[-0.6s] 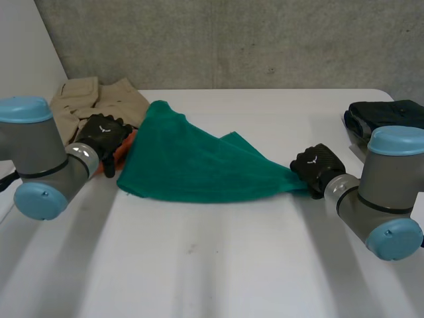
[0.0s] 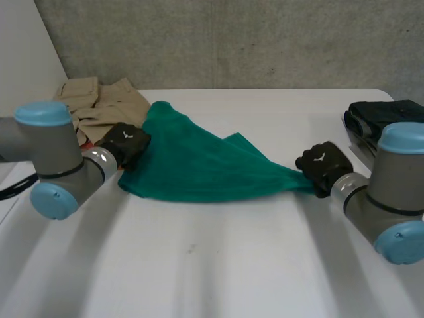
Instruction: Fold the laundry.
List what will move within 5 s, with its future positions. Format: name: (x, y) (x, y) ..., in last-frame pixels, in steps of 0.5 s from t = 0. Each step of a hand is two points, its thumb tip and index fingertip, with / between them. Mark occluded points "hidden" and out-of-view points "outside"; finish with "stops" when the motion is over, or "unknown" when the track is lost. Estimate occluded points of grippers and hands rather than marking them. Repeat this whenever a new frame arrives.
green towel: (198, 163) (215, 161) (232, 159) (241, 160) (241, 165) (240, 170) (256, 168) (272, 166) (257, 160) (242, 154) (236, 155)
left robot hand: (132, 168)/(148, 140) (138, 170)/(154, 141) (144, 171)/(160, 142) (147, 174)/(163, 143) (147, 182)/(162, 142) (148, 189)/(162, 141) (164, 189)/(169, 155) (180, 189)/(177, 168) (165, 186)/(169, 158) (149, 182)/(161, 148) (116, 184)/(124, 145)
right robot hand: (318, 193)/(299, 166) (343, 176)/(327, 153) (367, 159)/(354, 140) (373, 154)/(362, 135) (350, 170)/(339, 142) (327, 185)/(316, 148) (351, 153)/(342, 126) (376, 121)/(368, 104) (358, 149)/(348, 132) (339, 178)/(329, 160) (350, 177)/(342, 164)

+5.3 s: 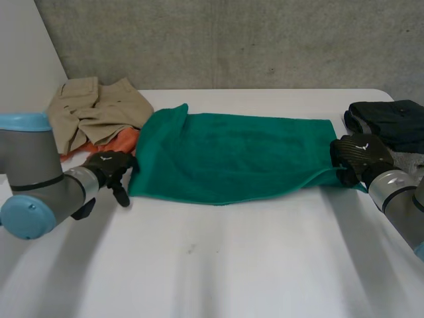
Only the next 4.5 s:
green towel: (236, 156) (237, 155) (240, 156) (248, 154) (253, 150) (255, 160) (257, 174) (241, 149) (235, 158) (242, 197)
left robot hand: (125, 204)/(137, 168) (136, 184)/(146, 162) (118, 192)/(140, 152) (140, 197)/(160, 162) (146, 175)/(161, 152) (136, 157)/(151, 137) (125, 143)/(140, 124) (115, 145)/(129, 125) (95, 179)/(119, 155) (74, 226)/(113, 197)
right robot hand: (343, 178)/(335, 164) (344, 182)/(337, 166) (357, 176)/(347, 162) (359, 156)/(352, 145) (361, 158)/(355, 147) (367, 162)/(356, 148) (374, 164)/(358, 147) (370, 162)/(355, 146) (379, 188)/(360, 172) (397, 229)/(370, 212)

